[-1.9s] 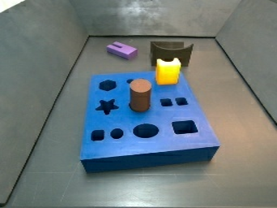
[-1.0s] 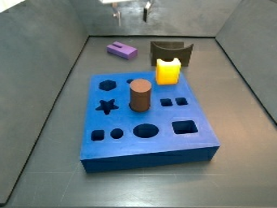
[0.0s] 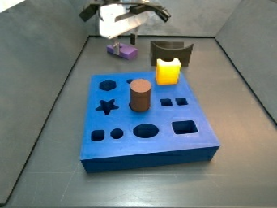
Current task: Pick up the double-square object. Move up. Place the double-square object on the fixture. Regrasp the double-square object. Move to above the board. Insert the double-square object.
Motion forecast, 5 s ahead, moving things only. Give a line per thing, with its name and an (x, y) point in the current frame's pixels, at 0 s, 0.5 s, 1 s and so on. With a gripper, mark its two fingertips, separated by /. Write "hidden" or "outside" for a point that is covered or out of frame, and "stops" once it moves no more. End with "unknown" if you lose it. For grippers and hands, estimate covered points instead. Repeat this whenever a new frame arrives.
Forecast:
purple double-square block: (122, 50) (122, 50) (123, 50) (123, 50) (124, 50) (124, 48) (124, 36) (124, 23) (123, 8) hidden hidden
gripper: (133, 46)/(119, 54) (133, 50)/(120, 59) (134, 51)/(121, 59) (131, 53)/(125, 57) (132, 52)/(126, 56) (133, 51)/(127, 55) (133, 39)/(127, 43) (133, 27)/(127, 30) (133, 12)/(126, 14) outside/(129, 1) outside

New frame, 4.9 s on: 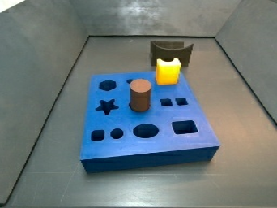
purple double-square block: hidden hidden hidden hidden hidden (173, 10) (172, 30) (172, 46) (172, 48) stops
gripper: outside outside outside (184, 4)/(171, 6) (183, 5)/(169, 6) (182, 9)/(169, 10) (180, 30)/(167, 30) (179, 47)/(167, 47) (186, 48)/(160, 48) (190, 32)/(163, 32) (194, 15)/(164, 14)

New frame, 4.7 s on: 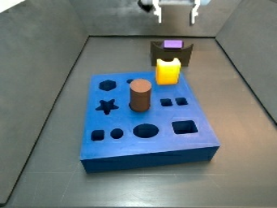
gripper: (192, 23)/(164, 23) (196, 11)/(166, 10) (199, 2)/outside (198, 2)/outside (196, 1)/outside outside outside outside (187, 14)/(159, 13) (184, 33)/(158, 33) (182, 45)/(157, 46)

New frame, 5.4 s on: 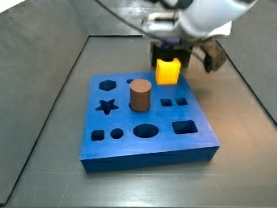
purple double-square block: (171, 46) (175, 15) (174, 0) hidden hidden hidden hidden hidden hidden hidden hidden
gripper: (177, 42)/(166, 42) (181, 15)/(170, 14) outside outside outside outside outside outside outside outside (185, 1)/outside

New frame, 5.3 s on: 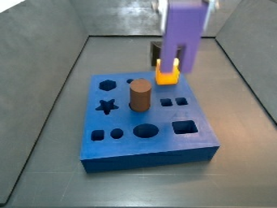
purple double-square block: (182, 37) (189, 69) (181, 76) (180, 81) (179, 81) (178, 83) (177, 86) (176, 89) (177, 94) (178, 95) (174, 106)
blue shape board: (147, 119) (147, 119) (147, 119) (147, 119) (147, 119) (147, 120) (147, 120) (145, 122) (143, 129) (143, 130) (141, 135)
brown cylinder: (140, 95) (140, 95) (140, 95) (140, 95) (140, 95) (140, 95) (140, 96) (138, 97) (137, 103) (137, 104) (135, 108)
yellow arch block: (168, 72) (168, 72) (168, 72) (168, 72) (168, 72) (168, 72) (168, 72) (167, 73) (167, 78) (168, 79) (167, 81)
gripper: (195, 34)/(172, 34) (198, 63)/(178, 65) (191, 70)/(172, 71) (190, 75)/(171, 76) (189, 75)/(171, 76) (188, 75)/(170, 76) (186, 81)/(168, 82) (185, 83)/(167, 85) (186, 88)/(167, 90) (187, 88)/(168, 90) (183, 100)/(164, 102)

